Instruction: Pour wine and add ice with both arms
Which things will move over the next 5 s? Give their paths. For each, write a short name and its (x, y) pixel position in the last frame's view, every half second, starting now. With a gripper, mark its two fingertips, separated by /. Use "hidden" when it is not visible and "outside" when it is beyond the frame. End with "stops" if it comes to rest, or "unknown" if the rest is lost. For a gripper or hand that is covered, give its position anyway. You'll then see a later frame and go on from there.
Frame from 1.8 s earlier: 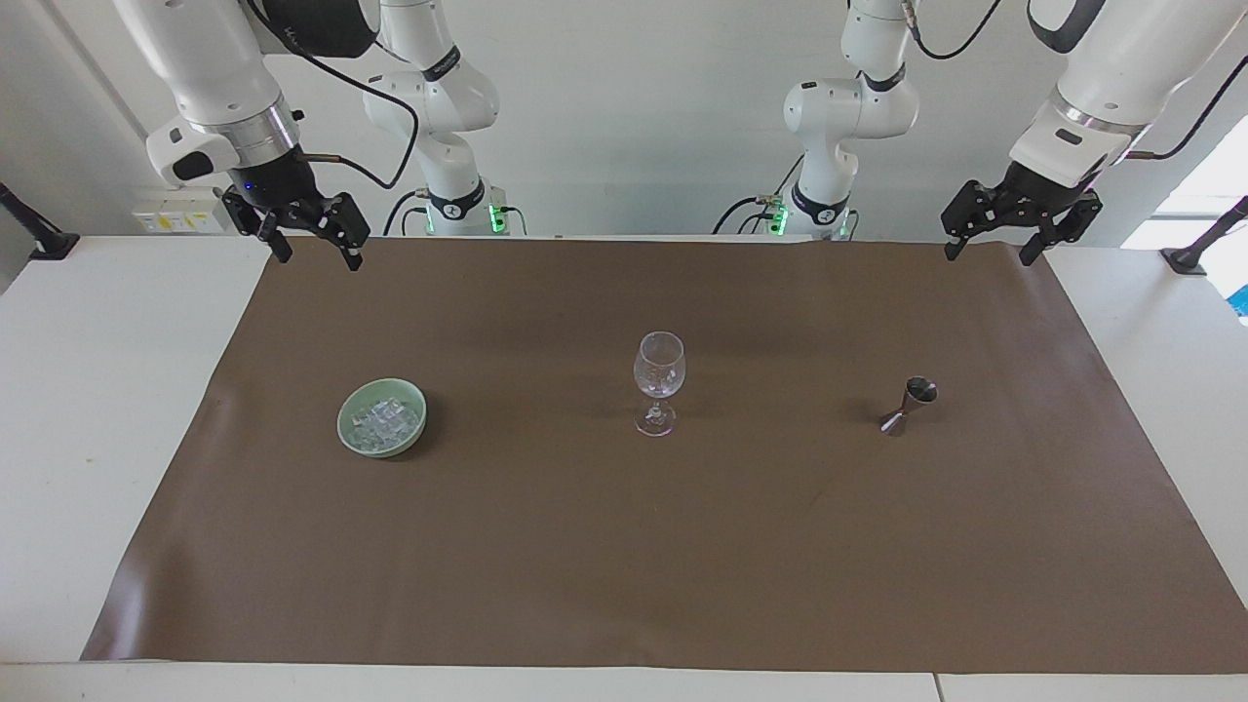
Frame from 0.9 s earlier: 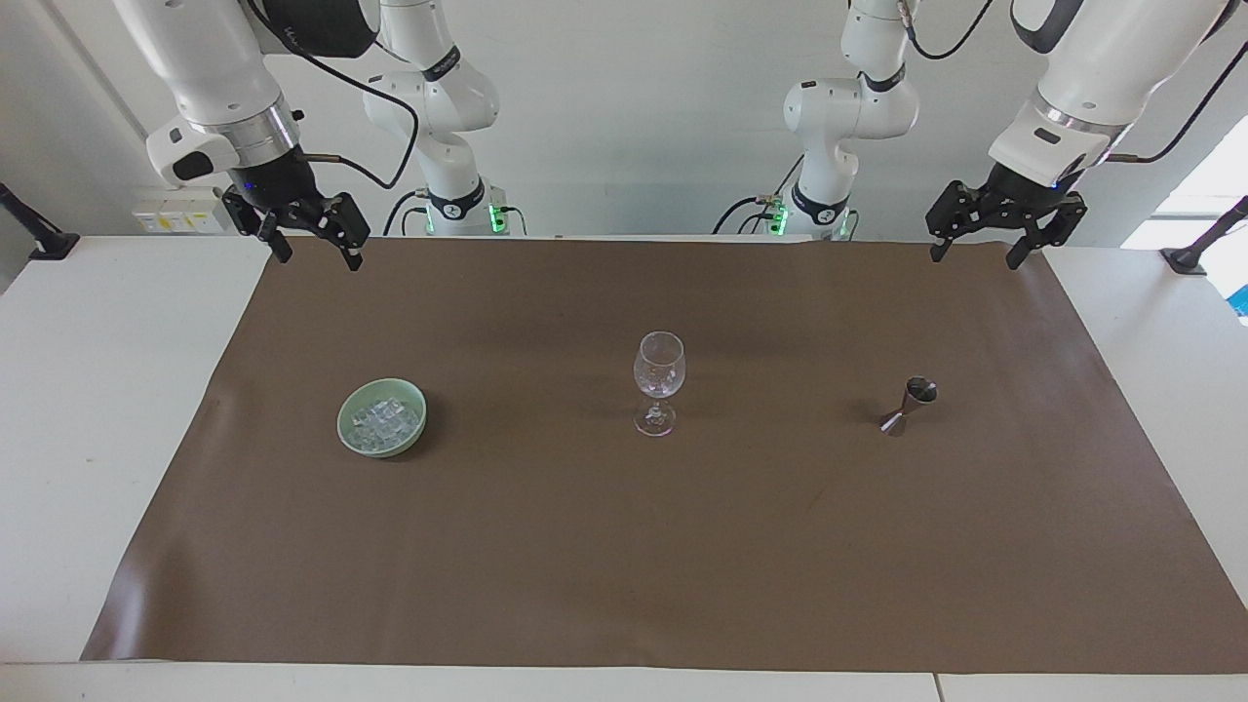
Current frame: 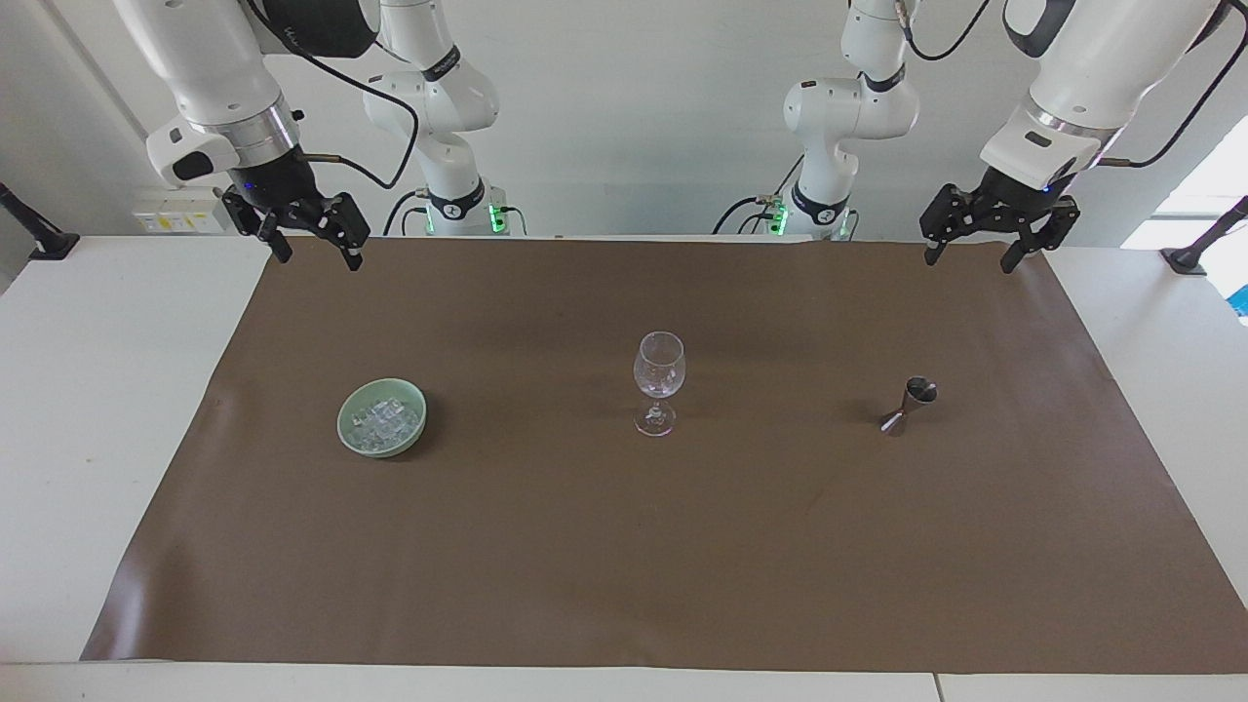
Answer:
robot's left gripper: (933, 260)/(1004, 267) (939, 261)/(1010, 267) (973, 266)/(1043, 269) stops

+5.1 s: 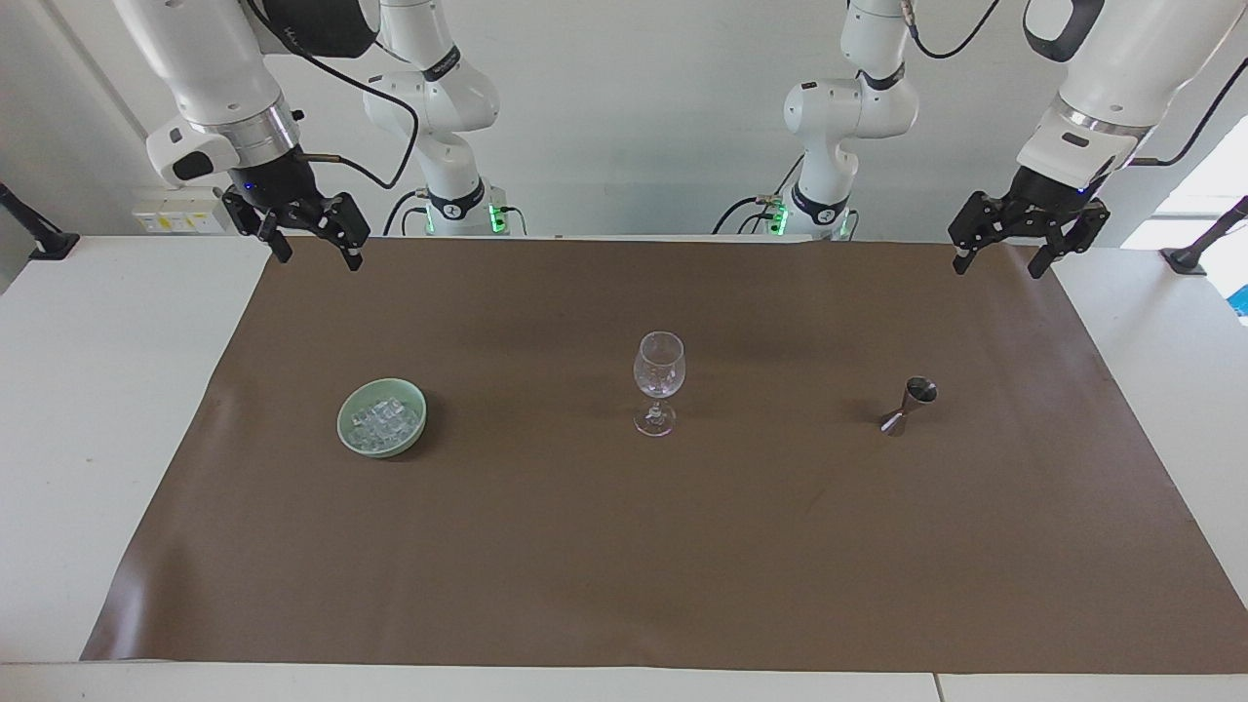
robot's left gripper: (962, 269)/(1032, 272) (950, 268)/(1021, 273) (954, 268)/(1025, 272) (950, 268)/(1021, 273) (953, 267)/(1023, 271) (960, 281)/(1031, 285) (957, 274)/(1028, 279) (952, 272)/(1022, 276) (951, 277)/(1021, 282) (958, 289)/(1029, 293) (966, 327)/(1039, 331)

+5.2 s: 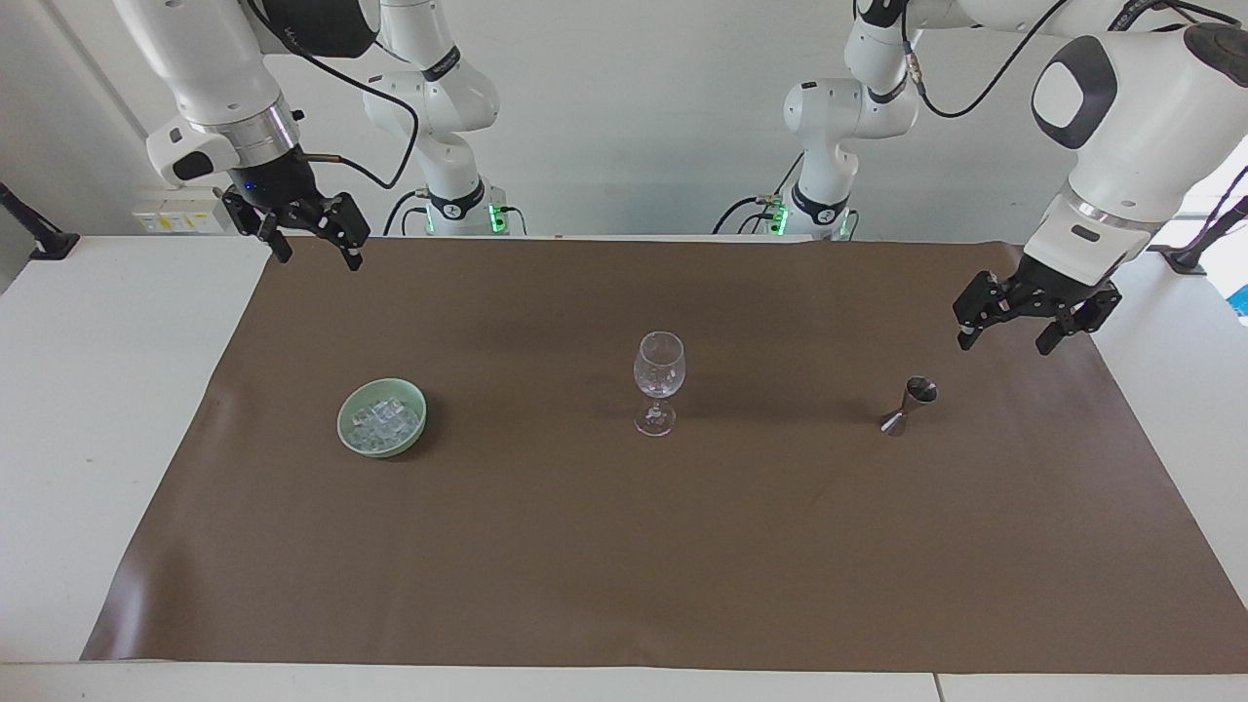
robot's left gripper: (967, 345)/(1040, 349) (961, 366)/(1032, 369) (941, 368)/(1007, 373) (955, 386)/(1008, 384) (949, 395)/(981, 381) (974, 403)/(982, 378) (978, 414)/(969, 381) (1000, 424)/(970, 381) (1010, 421)/(974, 376) (994, 408)/(961, 363) (968, 416)/(935, 371)

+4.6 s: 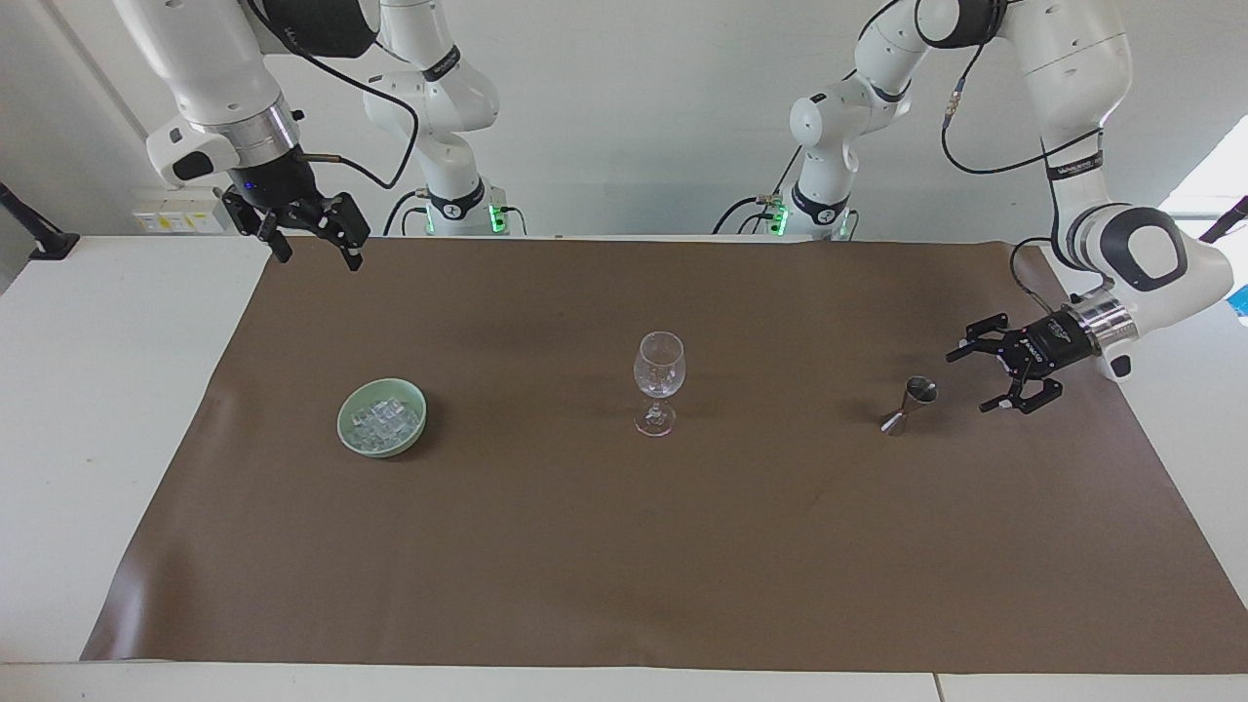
robot's left gripper: (983, 409)/(951, 363) (964, 417)/(930, 373) (942, 423)/(908, 381) (940, 426)/(905, 384) (937, 432)/(901, 391) (926, 435)/(888, 396) (925, 436)/(885, 398) (928, 437)/(887, 400) (926, 436)/(890, 406) (918, 432)/(896, 414) (918, 428)/(907, 419)

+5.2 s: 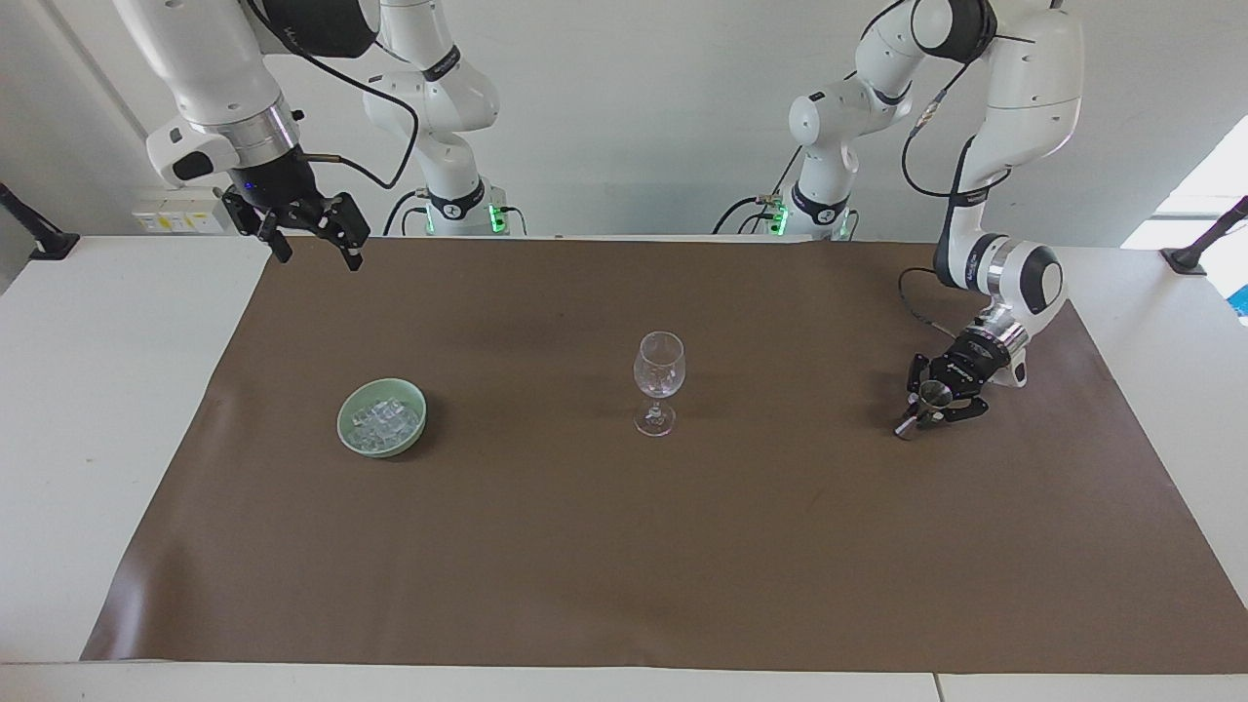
metal jigger: (922, 409) (938, 406) (960, 404) (929, 405) (880, 406) (838, 391) (800, 367) (761, 351) (731, 344) (714, 346) (708, 351)
robot's left gripper: (922, 427)/(911, 418) (938, 425)/(926, 416) (966, 424)/(953, 414) (927, 424)/(915, 412) (880, 430)/(867, 417) (811, 419)/(799, 406) (787, 391)/(776, 378) (756, 369)/(748, 357) (725, 363)/(720, 352) (703, 366)/(700, 357) (702, 368)/(701, 361)

